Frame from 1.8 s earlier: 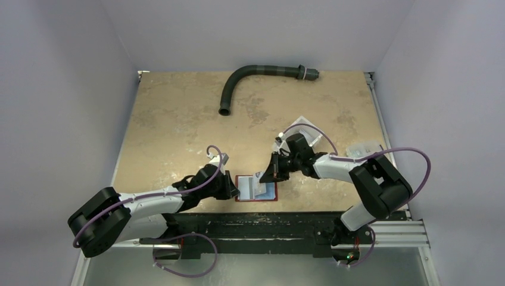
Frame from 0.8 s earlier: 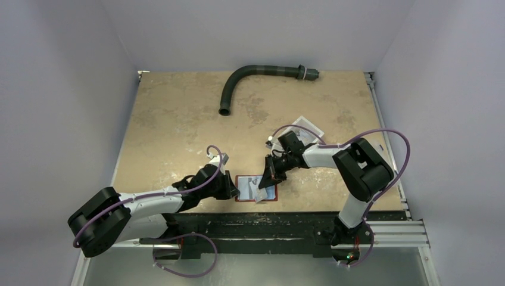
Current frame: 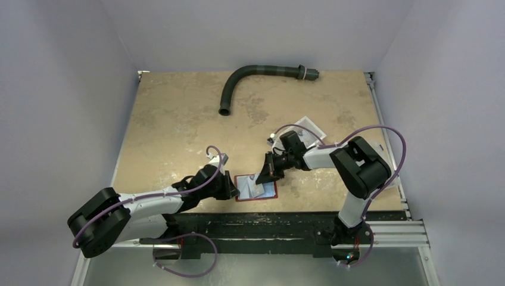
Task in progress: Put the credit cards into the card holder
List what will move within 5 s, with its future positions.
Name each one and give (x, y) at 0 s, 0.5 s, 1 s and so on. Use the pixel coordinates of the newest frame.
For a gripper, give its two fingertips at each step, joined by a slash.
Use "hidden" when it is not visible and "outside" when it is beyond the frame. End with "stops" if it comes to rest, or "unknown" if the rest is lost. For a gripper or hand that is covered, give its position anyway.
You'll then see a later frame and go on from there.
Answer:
red card holder: (256, 187) (256, 187) (255, 186) (255, 185) (254, 184) (254, 184) (253, 183) (252, 183) (245, 184) stops
robot's left gripper: (238, 192)/(239, 192) (238, 192)/(239, 192) (238, 192)/(239, 192) (238, 192)/(239, 192) (238, 192)/(239, 192) (238, 192)/(239, 192) (238, 192)/(239, 192) (237, 192)/(238, 192) (229, 189)/(237, 189) (219, 182)/(234, 182) (217, 184)/(231, 184)

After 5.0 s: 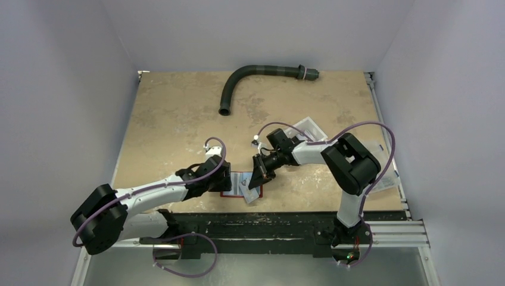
red card holder: (241, 184) (242, 184) (243, 182) (243, 180) (244, 178) (244, 177) (246, 176) (248, 175) stops
silver credit card: (249, 190) (247, 190) (244, 184) (242, 180) (242, 178) stops
robot's left gripper: (218, 184)/(230, 184) (219, 183)/(226, 183) (220, 183)/(225, 183) (220, 182)/(225, 182) (220, 182)/(226, 182) (221, 182)/(226, 182) (221, 182)/(226, 182) (225, 181)/(230, 181) stops
robot's right gripper: (250, 187)/(250, 187) (248, 188)/(248, 188) (244, 179)/(244, 179) (243, 176)/(243, 176) (244, 173)/(244, 173) (242, 174)/(242, 174) (240, 173)/(244, 174) (244, 174)/(250, 174) (246, 175)/(254, 173) (244, 176)/(247, 176) (240, 177)/(248, 176)

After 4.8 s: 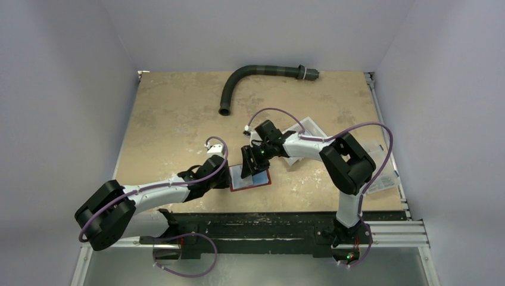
robot's left gripper: (227, 179)/(231, 179) (229, 180)/(232, 180) (228, 183)/(232, 183) (232, 183)/(234, 183) (230, 184)/(233, 184) (220, 181)/(231, 181) (228, 170)/(242, 173) (231, 173)/(243, 177) stops
robot's right gripper: (243, 176)/(250, 175) (241, 177)/(249, 175) (248, 176)/(255, 174) (242, 179)/(247, 178) (240, 181)/(246, 180) (247, 157)/(260, 152) (291, 140)/(304, 136) (291, 143)/(300, 141) (287, 145)/(295, 143) (288, 147)/(294, 146) (287, 150)/(291, 149)

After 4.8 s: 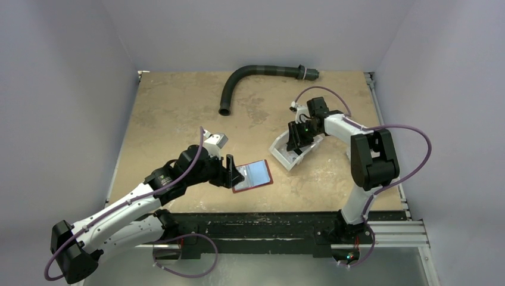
white plastic tray: (296, 147) (294, 151) (294, 152) (295, 152) (296, 151) (297, 150) (298, 148) (299, 147) (301, 147) (304, 147) (307, 148)
robot's left gripper: (231, 173)/(243, 177) (231, 173)/(243, 177) (231, 173)/(243, 177) (248, 179)/(256, 181) (272, 172)/(276, 173) (277, 170)/(281, 170) (279, 170)/(282, 170) (281, 165)/(284, 165) stops

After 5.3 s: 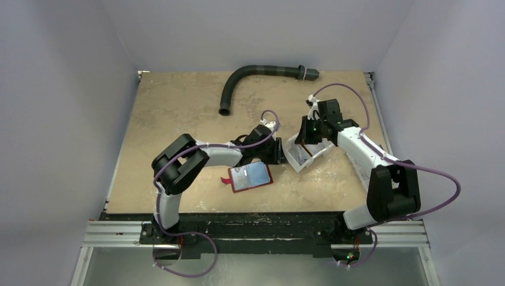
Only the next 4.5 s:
robot's left gripper: (283, 161)/(287, 161) (285, 150)/(295, 153) (298, 143)/(310, 151) (303, 144)/(304, 145) (299, 146)/(300, 146) (298, 149)/(298, 149) (298, 148)/(298, 148) (299, 148)/(299, 149) (296, 148)/(301, 151) (289, 142)/(299, 145)
robot's right gripper: (296, 142)/(297, 142) (305, 133)/(305, 134) (316, 132)/(316, 133) (316, 131)/(316, 131) (309, 132)/(322, 140) (296, 134)/(310, 142) (296, 132)/(308, 142) (298, 132)/(309, 142) (302, 136)/(306, 140) (308, 138)/(313, 143)

